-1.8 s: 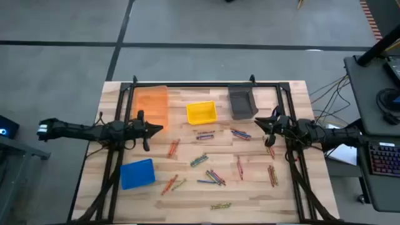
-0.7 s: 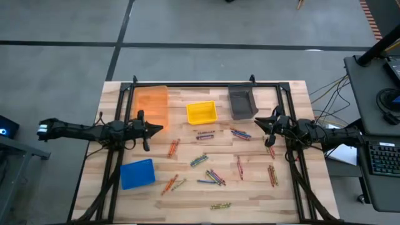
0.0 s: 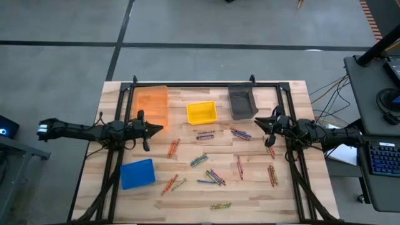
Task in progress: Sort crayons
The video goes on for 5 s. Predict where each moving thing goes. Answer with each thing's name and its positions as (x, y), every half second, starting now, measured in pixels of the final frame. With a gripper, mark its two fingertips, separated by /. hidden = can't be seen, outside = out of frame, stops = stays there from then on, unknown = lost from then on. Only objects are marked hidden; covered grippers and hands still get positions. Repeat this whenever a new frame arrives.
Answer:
robot's left gripper: (163, 128)/(163, 128) (163, 128)/(163, 128) (163, 128)/(163, 128) (163, 128)/(163, 128) (163, 128)/(163, 128) (163, 127)/(163, 127) (153, 125)/(153, 125) (158, 124)/(158, 124) (178, 131)/(178, 131) (177, 127)/(177, 127) (182, 124)/(182, 124)
robot's right gripper: (252, 123)/(253, 121) (252, 123)/(253, 121) (252, 123)/(253, 121) (252, 123)/(253, 121) (252, 123)/(253, 121) (252, 123)/(253, 121) (254, 116)/(254, 115) (249, 116)/(250, 115) (247, 119)/(248, 118) (243, 124)/(243, 122) (242, 136)/(242, 135)

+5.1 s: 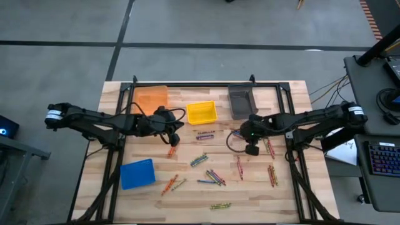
blue crayon: (239, 134) hidden hidden hidden hidden hidden (242, 125) stops
reddish-brown crayon: (238, 131) (238, 131) (238, 131) (238, 131) (239, 129) (240, 124) stops
robot's right gripper: (243, 139)/(243, 137) (244, 143)/(244, 141) (240, 141)/(240, 138) (238, 140)/(239, 137) (239, 140)/(239, 138) (238, 142)/(239, 140) (238, 141)/(239, 138) (239, 139)/(239, 135) (239, 140)/(239, 138) (237, 138)/(237, 138) (216, 128)/(216, 128)

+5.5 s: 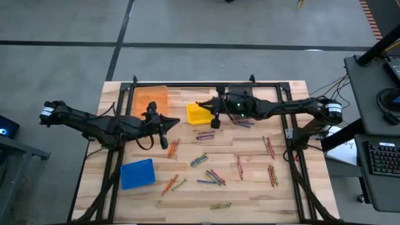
brown crayon: (201, 104) (198, 106) (198, 107) (197, 108) (197, 109) (200, 112) (201, 114) hidden (201, 115) stops
robot's left gripper: (180, 120)/(180, 120) (179, 120)/(179, 120) (180, 120)/(180, 120) (180, 119)/(180, 119) (178, 118)/(178, 118) (179, 119)/(179, 119) (179, 119)/(179, 119) (179, 119)/(179, 119) (180, 120)/(180, 120) (184, 123)/(184, 123) (188, 127)/(188, 127)
robot's right gripper: (199, 104)/(199, 104) (195, 103)/(195, 103) (197, 108)/(197, 108) (193, 106)/(193, 106) (198, 111)/(198, 111) (199, 112)/(199, 112) (199, 112)/(199, 111) (199, 113)/(198, 111) (209, 122)/(209, 120) (221, 135)/(221, 133) (226, 145)/(226, 142)

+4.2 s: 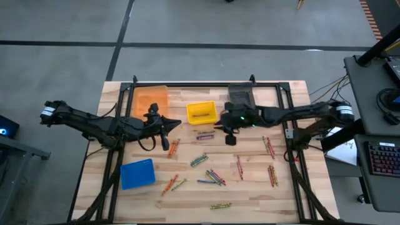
robot's left gripper: (182, 122)/(182, 122) (185, 124)/(185, 124) (189, 130)/(189, 130) (191, 139)/(191, 139) (193, 146)/(193, 146) (186, 153)/(186, 154) (187, 151)/(187, 151) (192, 148)/(192, 148) (184, 147)/(184, 147) (183, 151)/(183, 151) (179, 147)/(179, 147)
robot's right gripper: (214, 128)/(214, 126) (225, 138)/(225, 136) (227, 148)/(227, 145) (227, 150)/(227, 148) (226, 148)/(226, 146) (225, 146)/(225, 144) (225, 144)/(225, 141) stops

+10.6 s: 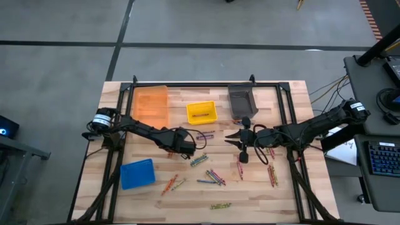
red-orange crayon: (172, 149) hidden hidden hidden hidden hidden hidden hidden hidden (140, 178) (140, 178)
robot's left gripper: (176, 140)/(179, 143) (177, 142)/(180, 144) (179, 143)/(182, 145) (182, 145)/(184, 146) (183, 146)/(184, 147) (186, 146)/(186, 146) (164, 164)/(164, 164) (142, 173)/(142, 173) (140, 172)/(141, 175) (153, 168)/(153, 170) (177, 132)/(177, 132)
robot's right gripper: (225, 140)/(225, 138) (225, 139)/(225, 137) (225, 139)/(225, 136) (225, 139)/(225, 136) (225, 139)/(225, 137) (225, 139)/(225, 137) (225, 139)/(225, 137) (225, 139)/(225, 137) (225, 139)/(225, 137) (225, 135)/(225, 133) (243, 138)/(244, 136)

